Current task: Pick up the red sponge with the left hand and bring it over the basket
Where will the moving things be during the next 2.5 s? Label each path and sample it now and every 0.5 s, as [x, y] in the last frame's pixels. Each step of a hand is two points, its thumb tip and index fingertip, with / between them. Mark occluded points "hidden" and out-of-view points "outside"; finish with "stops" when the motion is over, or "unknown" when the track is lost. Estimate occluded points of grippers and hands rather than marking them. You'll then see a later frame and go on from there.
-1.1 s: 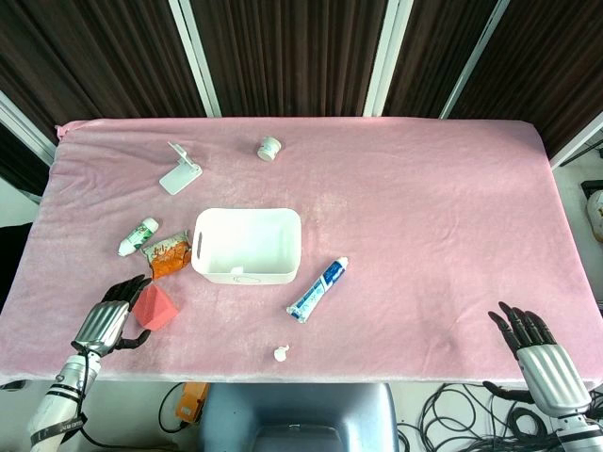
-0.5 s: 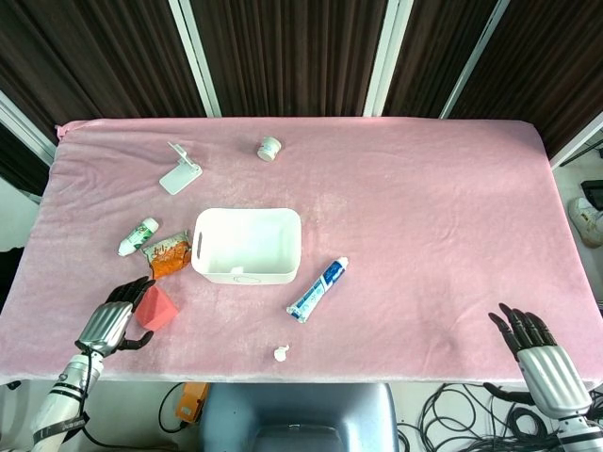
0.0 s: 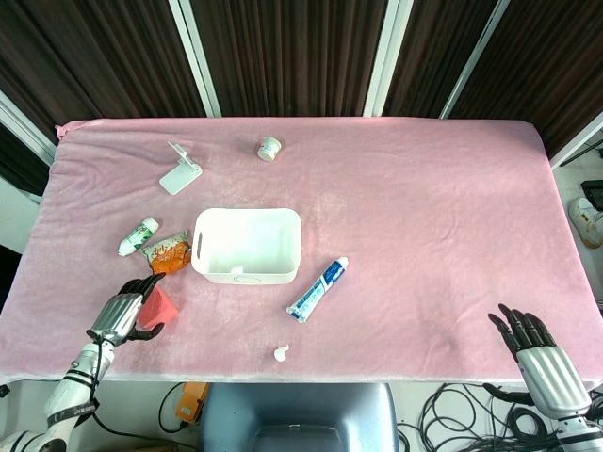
red sponge cube: [154, 307] [154, 308] [154, 257] [238, 245] [257, 250] [266, 252]
left robot hand: [162, 324]/[165, 274] [164, 317]/[169, 287] [165, 267]/[167, 234] [249, 258]/[251, 213] [257, 267]/[261, 214] [162, 318]/[167, 265]

